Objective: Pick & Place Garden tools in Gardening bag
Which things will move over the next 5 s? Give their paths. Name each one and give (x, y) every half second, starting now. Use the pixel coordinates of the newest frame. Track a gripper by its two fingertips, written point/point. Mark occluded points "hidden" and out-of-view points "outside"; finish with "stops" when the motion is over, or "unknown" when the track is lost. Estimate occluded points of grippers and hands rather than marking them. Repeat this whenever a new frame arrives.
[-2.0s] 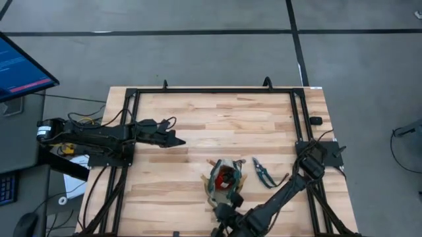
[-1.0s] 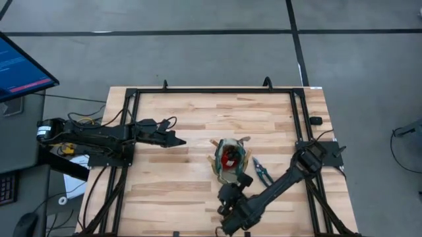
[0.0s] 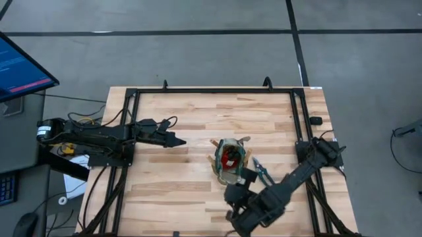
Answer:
right gripper: (229, 184)/(234, 184) (225, 180)/(229, 179) (225, 178)/(229, 177) (225, 183)/(228, 183) (224, 184)/(228, 184) (223, 179)/(227, 178) (223, 181)/(226, 181) (222, 180)/(225, 179) (221, 173)/(224, 172) (220, 167)/(223, 166) (220, 166)/(222, 165)

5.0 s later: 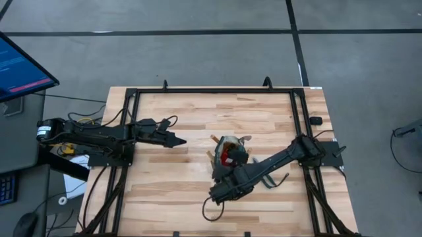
teal pruning shears: (264, 174) (264, 174) (264, 174) (264, 174) (264, 174) (264, 174) (264, 174) (260, 180) (263, 203) (244, 219) (228, 192)
right gripper: (220, 166)/(222, 165) (228, 167)/(231, 166) (246, 172)/(253, 169) (256, 176)/(267, 171) (258, 177)/(270, 172) (259, 177)/(270, 172) (261, 176)/(269, 172) (259, 184)/(267, 180) (266, 211)/(273, 206) (252, 229)/(259, 226) (235, 205)/(242, 203)

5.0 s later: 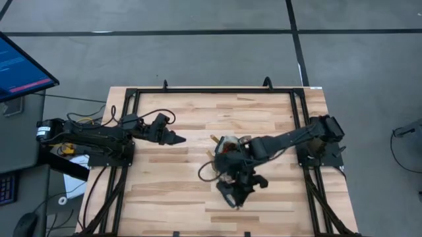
teal pruning shears: (228, 192) (229, 191) (230, 190) (231, 189) (232, 188) (233, 186) (229, 181) (226, 179) (225, 177) (223, 176) (223, 174)
right gripper: (235, 205)/(242, 203) (236, 204)/(243, 202) (237, 203)/(244, 201) (238, 202)/(246, 200) (240, 200)/(247, 199) (240, 197)/(247, 197) (235, 193)/(242, 193) (231, 190)/(239, 190) (229, 189)/(236, 188) (228, 188)/(234, 187) (227, 186)/(234, 185)

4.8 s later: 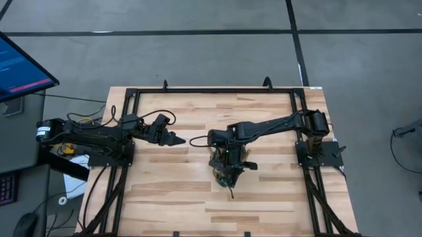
teal pruning shears: (223, 175) (223, 173) (223, 170) (222, 170) (222, 172) (222, 172) (222, 172) (220, 171) (218, 168) stops
left gripper: (185, 141)/(185, 142) (185, 141)/(185, 142) (185, 141)/(185, 142) (185, 141)/(185, 142) (185, 141)/(185, 142) (186, 140)/(186, 141) (186, 138)/(186, 139) (187, 136)/(187, 138) (186, 134)/(186, 135) (184, 124)/(184, 125) (182, 114)/(182, 116)
right gripper: (227, 187)/(233, 186) (227, 184)/(234, 184) (227, 182)/(233, 182) (223, 181)/(232, 183) (222, 174)/(234, 177) (230, 188)/(238, 191) (228, 191)/(234, 192) (219, 178)/(224, 176) (222, 166)/(225, 165) (240, 156)/(242, 154) (259, 145)/(260, 144)

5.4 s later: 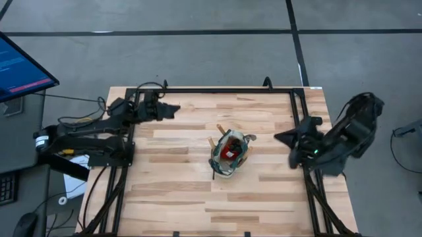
left gripper: (181, 106)/(181, 108) (185, 108)/(185, 110) (173, 114)/(173, 115) (162, 125)/(162, 127) (162, 137)/(162, 138) (164, 143)/(164, 144) (166, 147)/(166, 149) (168, 147)/(168, 148) (170, 149)/(170, 150) (170, 147)/(170, 148) (169, 143)/(169, 144)
right gripper: (274, 137)/(274, 135) (269, 144)/(269, 143) (269, 140)/(269, 139) (269, 139)/(269, 137) (267, 142)/(267, 140) stops

